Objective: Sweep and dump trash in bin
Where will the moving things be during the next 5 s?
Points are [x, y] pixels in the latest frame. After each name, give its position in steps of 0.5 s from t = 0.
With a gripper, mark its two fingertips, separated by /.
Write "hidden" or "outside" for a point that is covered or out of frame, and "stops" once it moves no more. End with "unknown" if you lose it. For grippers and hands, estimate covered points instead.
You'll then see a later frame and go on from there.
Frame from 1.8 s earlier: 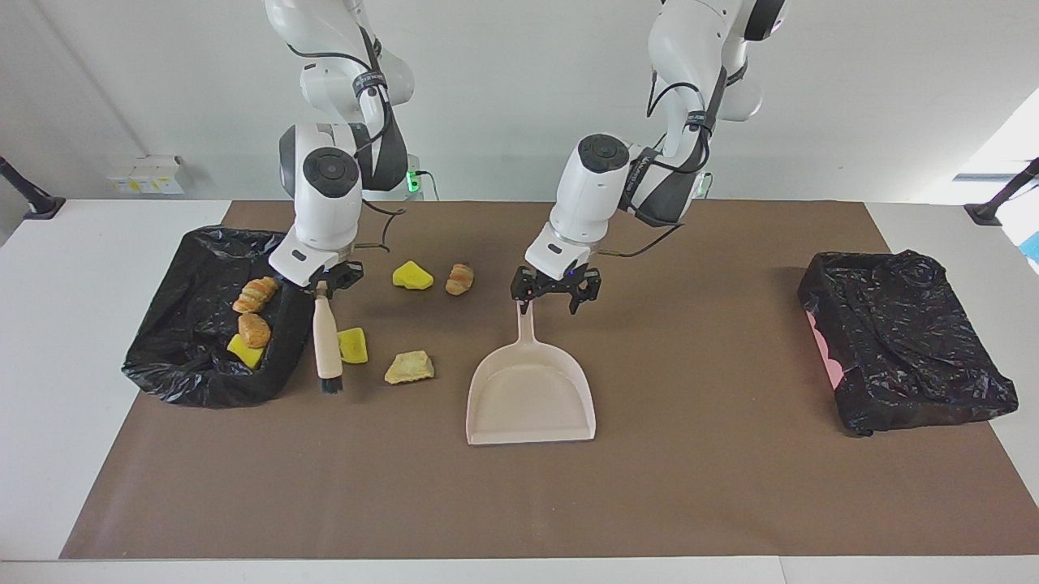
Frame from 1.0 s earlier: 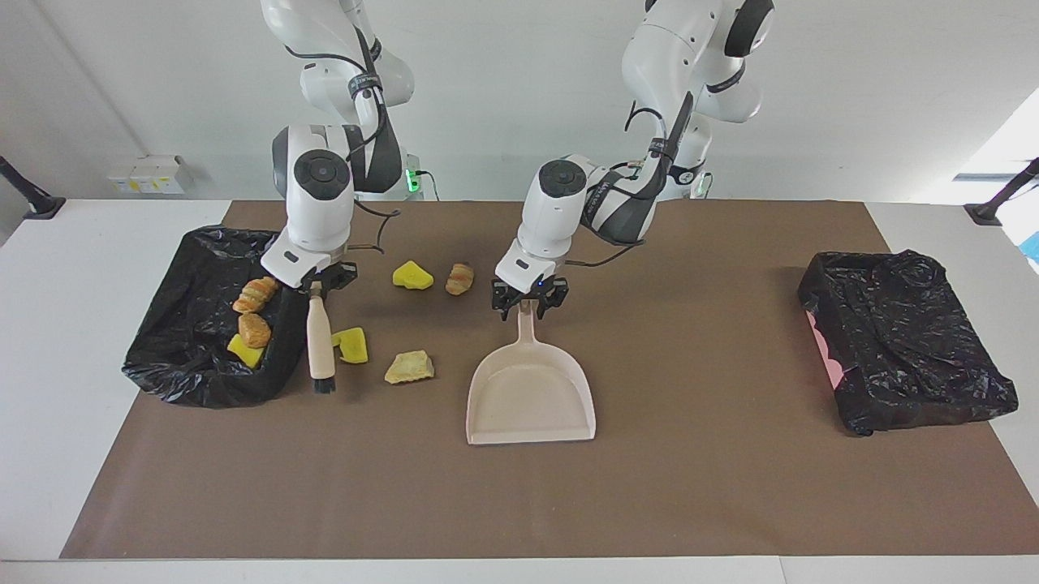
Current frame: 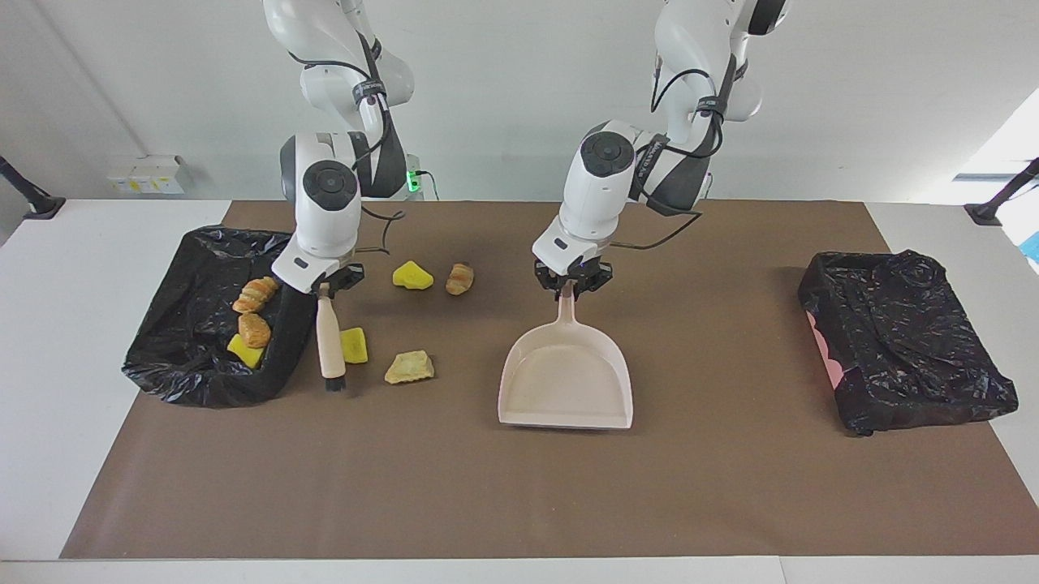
beige dustpan: [565, 368] [571, 361] [604, 322] [596, 289] [579, 300] [571, 303] stops
beige hand brush: [330, 337] [346, 337] [399, 330] [361, 340] [389, 345] [454, 330] [516, 300] [506, 287] [440, 283] [404, 261] [405, 259]
blocky yellow sponge piece: [349, 344] [354, 344] [403, 333] [409, 334] [418, 332] [472, 315] [539, 285] [554, 287] stops
pale bread wedge: [409, 367] [409, 367] [435, 355] [448, 351] [452, 351] [489, 341] [559, 306] [580, 295] stops
robot's left gripper: [556, 300]/[571, 300] [617, 263]/[633, 269] [664, 242]/[675, 253] [657, 244]/[665, 255] [642, 259]/[650, 270] [630, 261]/[638, 272] stops
robot's right gripper: [316, 297]/[329, 296] [359, 296]/[371, 294] [392, 281]/[404, 279] [351, 297]/[364, 295] [377, 305]/[389, 304] [435, 294]/[446, 292] [507, 262]/[517, 258] [489, 249]/[500, 245] [440, 242]/[451, 243] [415, 214]/[425, 218] [419, 226]/[429, 230]

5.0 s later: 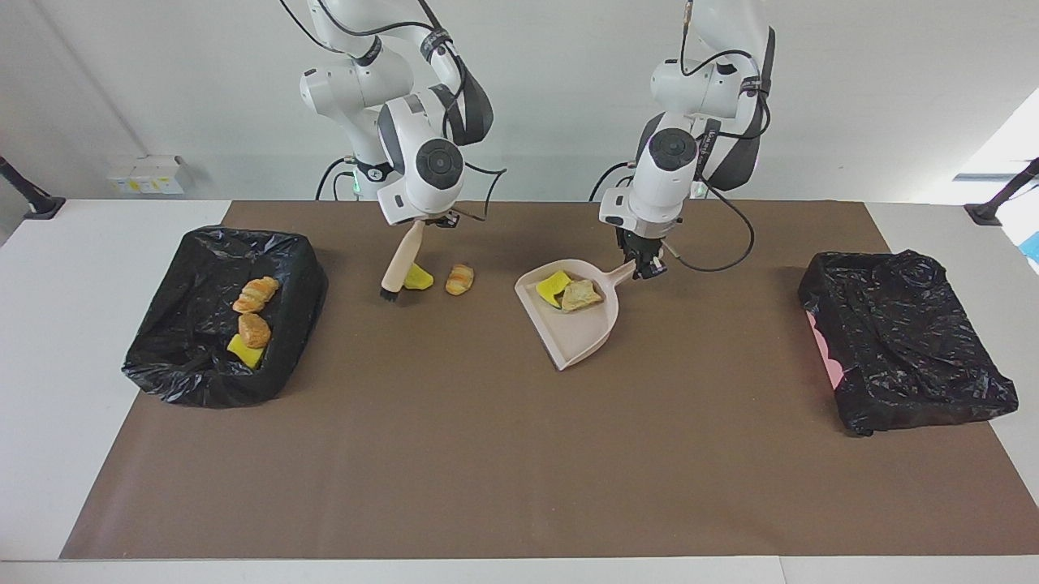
beige dustpan: [571, 308] [571, 308] [571, 308] [571, 308] [571, 308] [571, 308] [571, 308] [571, 309] [571, 310] [578, 314] [612, 324]
beige hand brush: [403, 258] [423, 270] [445, 270] [468, 265] [478, 288] [475, 303] [425, 326] [463, 323] [514, 311] [513, 306] [493, 296]
tapered yellow sponge piece: [412, 276] [432, 286] [456, 303] [471, 316] [483, 341] [489, 352] [489, 352] [515, 346] [552, 340] [588, 341] [633, 352]
blocky yellow sponge piece: [554, 287] [554, 287] [554, 287] [554, 287] [554, 287] [554, 287] [554, 287] [554, 288] [555, 288] [564, 291] [592, 303]
pale bread wedge: [580, 295] [580, 295] [580, 295] [580, 295] [580, 295] [580, 295] [580, 295] [580, 295] [581, 295] [589, 299] [621, 309]
small croissant: [459, 279] [460, 279] [467, 281] [473, 287] [480, 316] [484, 331] [481, 328] [503, 321] [533, 316] [560, 320] [595, 336]
robot's left gripper: [628, 267]/[636, 278] [628, 268]/[636, 278] [628, 268]/[636, 278] [628, 268]/[636, 278] [628, 268]/[636, 278] [628, 268]/[636, 278] [628, 268]/[636, 278] [628, 268]/[636, 278] [628, 268]/[636, 278] [630, 269]/[639, 279] [647, 271]/[658, 281]
robot's right gripper: [417, 224]/[427, 229] [448, 241]/[458, 244] [459, 241]/[470, 245] [486, 220]/[496, 225] [498, 255]/[508, 260] [477, 260]/[488, 264] [404, 285]/[416, 285] [440, 291]/[451, 288] [509, 267]/[519, 263] [494, 274]/[505, 271] [468, 259]/[479, 257]

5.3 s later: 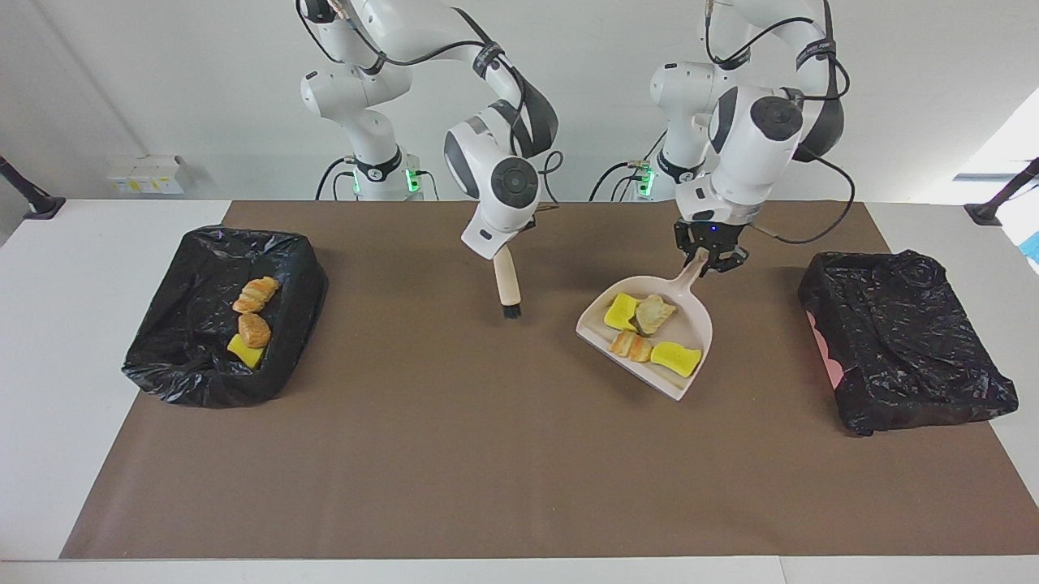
beige dustpan: [648, 328] [730, 316] [837, 298] [962, 291] [966, 293] [961, 288] [972, 283] [986, 293] [976, 299] [923, 287] [855, 274]
beige hand brush: [505, 274] [538, 250] [539, 248] stops
tapered yellow sponge piece: [675, 359] [762, 345] [876, 327] [1007, 309] [1000, 317] [956, 320] [916, 334] stops
blocky yellow sponge piece: [622, 311] [696, 298] [796, 284] [908, 289] [909, 294] [884, 296] [862, 303] [856, 303] [856, 303] hidden hidden
pale bread wedge: [653, 313] [732, 299] [830, 282] [940, 280] [947, 284] [924, 288] [886, 305] [886, 307] [886, 307] hidden hidden
small croissant: [632, 346] [712, 333] [821, 318] [946, 317] [935, 330] [882, 358] [888, 376] stops
robot's left gripper: [688, 267]/[702, 275] [769, 247]/[784, 255] [874, 222]/[891, 229] [954, 222]/[973, 225] [986, 215]/[1008, 218] [1003, 212]/[1024, 217] outside outside outside [1006, 217]/[1025, 228] [920, 199]/[939, 208]
robot's right gripper: [492, 235]/[503, 234] [529, 213]/[539, 213] [531, 215]/[546, 215] [514, 221]/[554, 221] [467, 238]/[513, 233] [373, 256]/[427, 252] [282, 264]/[339, 264] [231, 259]/[290, 259] [223, 212]/[281, 216] [229, 206]/[286, 209] [231, 197]/[288, 199]

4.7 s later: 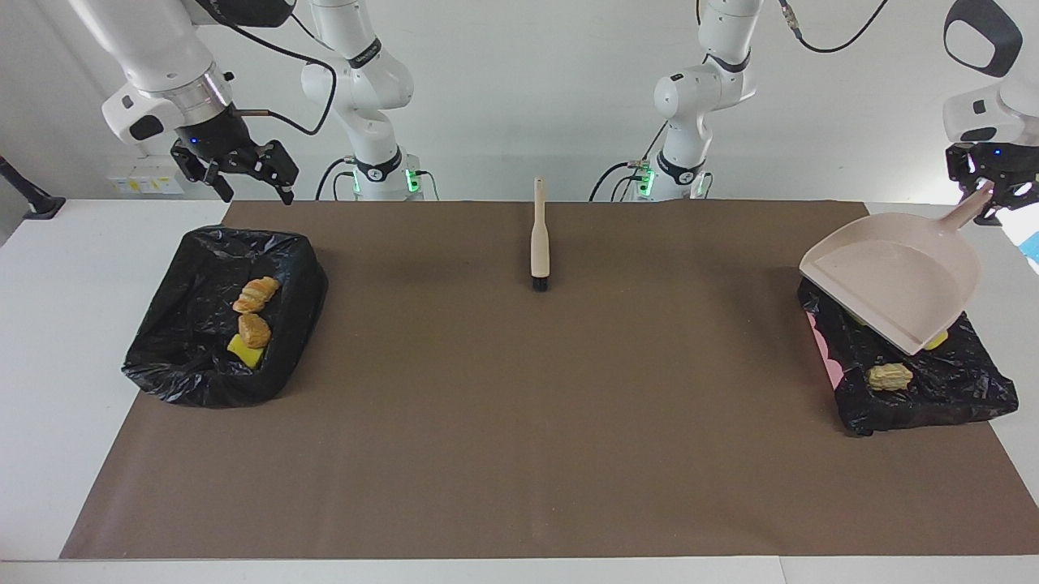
beige dustpan: [896, 273] [822, 276] [725, 297] [638, 321] [561, 366] [525, 381] stops
robot's left gripper: [971, 202]/[990, 212] [872, 201]/[889, 210] [740, 221]/[757, 226] [637, 249]/[653, 252] [559, 298]/[574, 301] [528, 310]/[543, 313] [522, 316]/[536, 318] [513, 314]/[543, 317] [539, 307]/[582, 306] [604, 291]/[649, 290] [688, 273]/[734, 275]

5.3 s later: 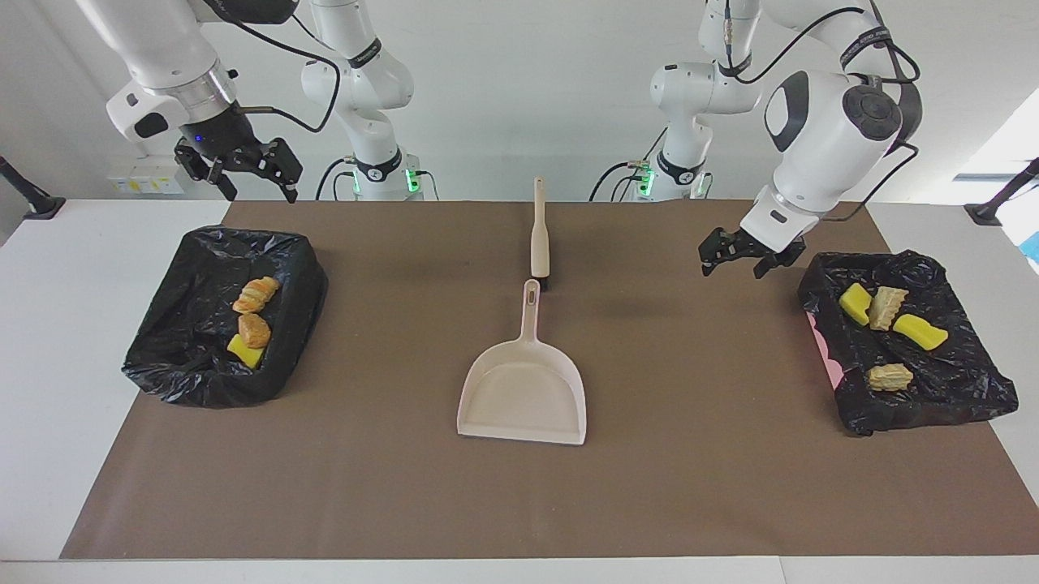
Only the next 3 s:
robot's left gripper: [719, 272]/[768, 274] [771, 253]/[825, 254] [801, 218]/[861, 220] [820, 204]/[878, 205] [812, 204]/[869, 206] stops

